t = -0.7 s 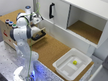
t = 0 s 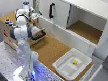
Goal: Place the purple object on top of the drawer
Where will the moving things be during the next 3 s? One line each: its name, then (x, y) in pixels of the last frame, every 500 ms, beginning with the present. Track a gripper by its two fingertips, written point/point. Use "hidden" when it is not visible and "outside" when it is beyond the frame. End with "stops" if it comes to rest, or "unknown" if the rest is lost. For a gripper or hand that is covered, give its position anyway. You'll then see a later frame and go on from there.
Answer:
gripper: (31, 18)/(29, 19) (28, 17)/(26, 18) (27, 17)/(25, 18) (29, 15)/(24, 17) (32, 14)/(26, 17) (35, 17)/(29, 18) (39, 20)/(33, 21)

